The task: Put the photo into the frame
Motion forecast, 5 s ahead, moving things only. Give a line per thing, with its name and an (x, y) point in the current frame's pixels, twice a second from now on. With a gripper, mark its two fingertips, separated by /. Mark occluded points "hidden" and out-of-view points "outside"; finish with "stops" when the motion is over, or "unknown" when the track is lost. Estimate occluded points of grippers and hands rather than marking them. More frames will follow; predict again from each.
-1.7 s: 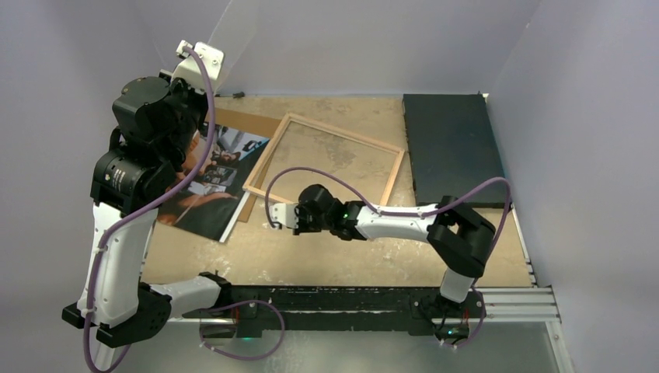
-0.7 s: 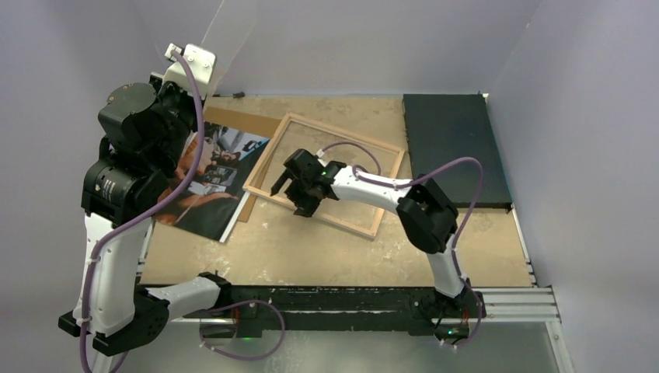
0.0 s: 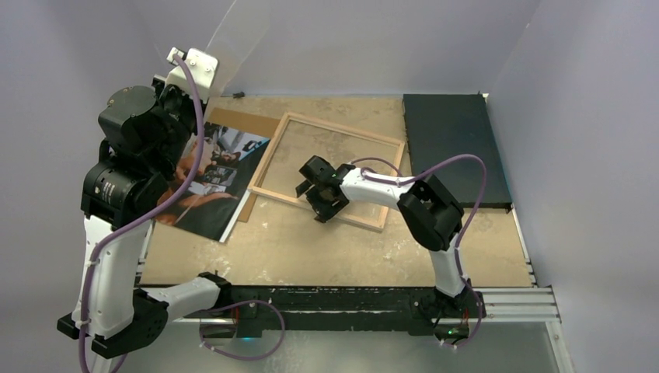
wooden picture frame: (329, 169) (329, 166) (329, 164) (329, 164) (329, 164) (329, 164) (321, 179) (314, 193) (313, 194) (307, 201) (302, 208)
clear plastic sheet: (214, 59) (216, 60) (216, 60) (215, 61) (211, 61) (209, 61) (209, 62) (216, 66) (224, 70) stops
robot's left gripper: (192, 87)/(193, 88) (194, 90)/(195, 90) (193, 90)/(194, 90) (192, 90)/(193, 90) (188, 90)/(189, 91) (185, 90)/(186, 91) (183, 91)/(184, 91) (192, 97)/(193, 97) (199, 99)/(200, 100) stops
robot's right gripper: (301, 196)/(317, 216) (307, 197)/(317, 210) (314, 206)/(321, 212) (294, 187)/(308, 195) (278, 179)/(293, 184) (274, 180)/(284, 182) (269, 211)/(277, 209) (284, 203)/(312, 205) (331, 237)/(354, 246) (328, 228)/(347, 242) (335, 219)/(341, 225)

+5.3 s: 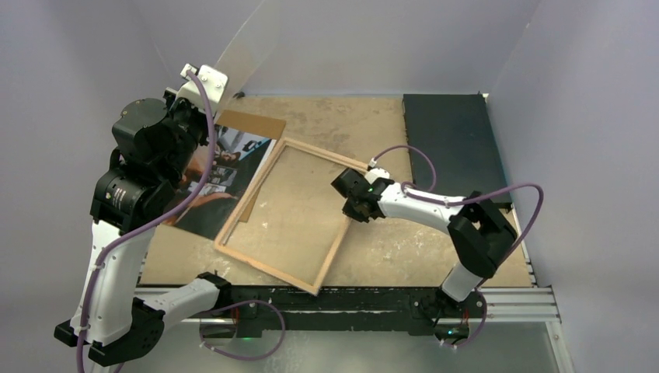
wooden picture frame: (298, 212) (311, 197) (319, 194) stops
clear plastic sheet: (227, 72) (234, 76) (247, 90) (277, 138) (296, 162) (304, 169) (311, 176) (313, 182) (315, 187) stops
robot's left gripper: (200, 99)/(201, 100) (205, 102)/(206, 103) (221, 110)/(222, 111) (253, 140)/(254, 141) (269, 150)/(270, 150) (279, 154)/(279, 155) (290, 161)/(290, 161) (297, 166)/(304, 174) (284, 142)/(308, 168) (225, 133)/(252, 142) (247, 173)/(254, 176)
robot's right gripper: (352, 211)/(354, 212) (369, 187)/(371, 187) (368, 177)/(379, 175) (337, 112)/(365, 121) (296, 123)/(322, 136) (294, 115)/(319, 129) (303, 132)/(316, 139) (319, 144)/(319, 144) (330, 159)/(330, 159) (329, 149)/(329, 149) (342, 150)/(342, 150)

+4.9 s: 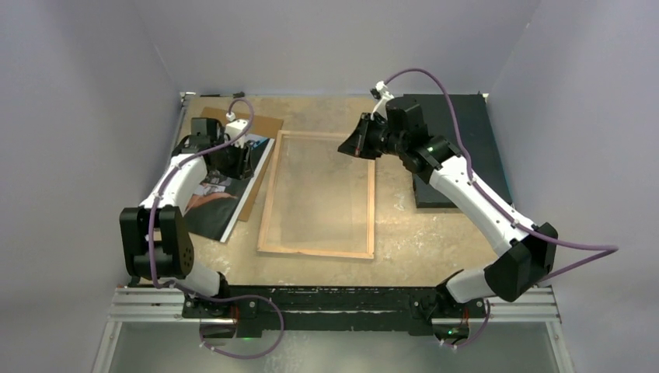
robot's left gripper: (245, 171)/(253, 174) (258, 194)/(264, 196) (267, 196)/(268, 196) stops
robot's right gripper: (340, 147)/(340, 147) (346, 145)/(346, 145) (343, 161)/(343, 161) (344, 162)/(344, 162) (350, 164)/(350, 164) (347, 161)/(347, 161) (346, 160)/(346, 160) (352, 171)/(352, 171) (355, 176)/(355, 176) (358, 182)/(358, 182) (360, 188)/(360, 188)

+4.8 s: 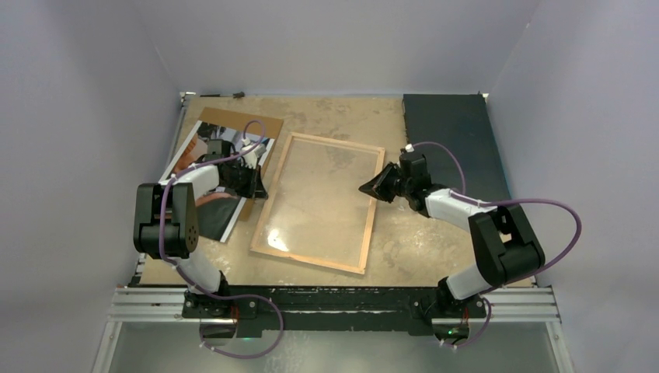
robot's right gripper: (360, 189)/(360, 189) (359, 185)/(359, 185) (355, 183)/(355, 183) (351, 180)/(353, 181) (347, 188)/(356, 192) (341, 185)/(363, 193) stops

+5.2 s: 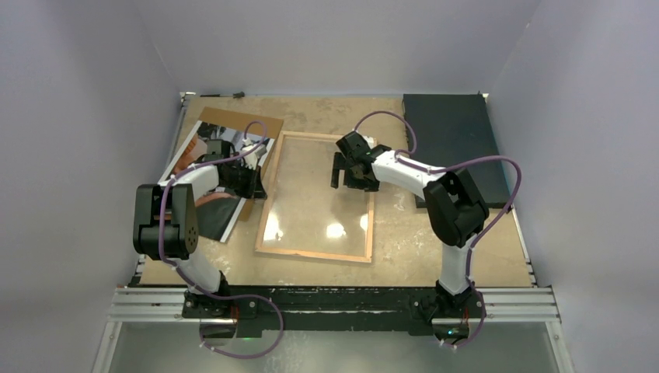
robot's left gripper: (266, 196)/(267, 196) (266, 196)/(266, 197) (263, 192)/(263, 192) (266, 201)/(267, 201) (262, 177)/(264, 178) (168, 149)/(176, 150) (165, 157)/(171, 158) (185, 171)/(187, 172) (168, 157)/(175, 159) (148, 151)/(153, 153) (158, 164)/(162, 165)
robot's right gripper: (338, 186)/(365, 189) (335, 189)/(362, 192) (336, 180)/(363, 184) (328, 159)/(354, 162) (315, 167)/(342, 170) (254, 172)/(282, 172) (245, 175)/(270, 178) stops

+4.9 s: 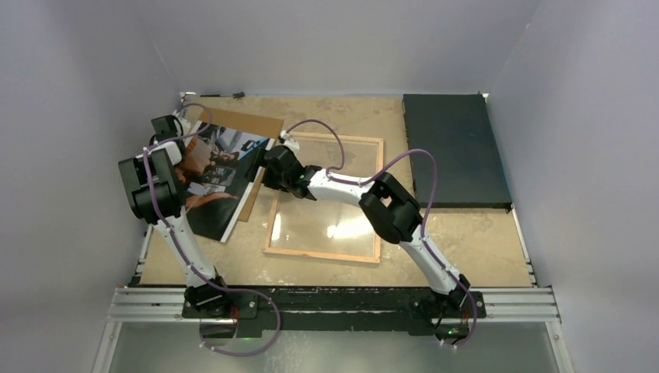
printed photo: (209, 179) (210, 179) (214, 180) (218, 181) (222, 181) (225, 181) (229, 178) (236, 169) (253, 163) (262, 161) (266, 161)
robot's left gripper: (157, 161)/(161, 163) (165, 170)/(168, 171) (166, 174)/(169, 175) (166, 183)/(167, 183) (169, 185)/(170, 185) (174, 186)/(175, 187) (179, 172)/(186, 175) (192, 143)/(211, 162) (223, 156)/(235, 187) (234, 165)/(239, 181) (241, 178)/(241, 178)
robot's right gripper: (248, 175)/(272, 182) (248, 175)/(272, 182) (246, 179)/(270, 187) (235, 217)/(260, 223) (228, 227)/(251, 235) (238, 232)/(247, 237) (239, 226)/(239, 226) (245, 170)/(245, 170) (257, 166)/(257, 166) stops

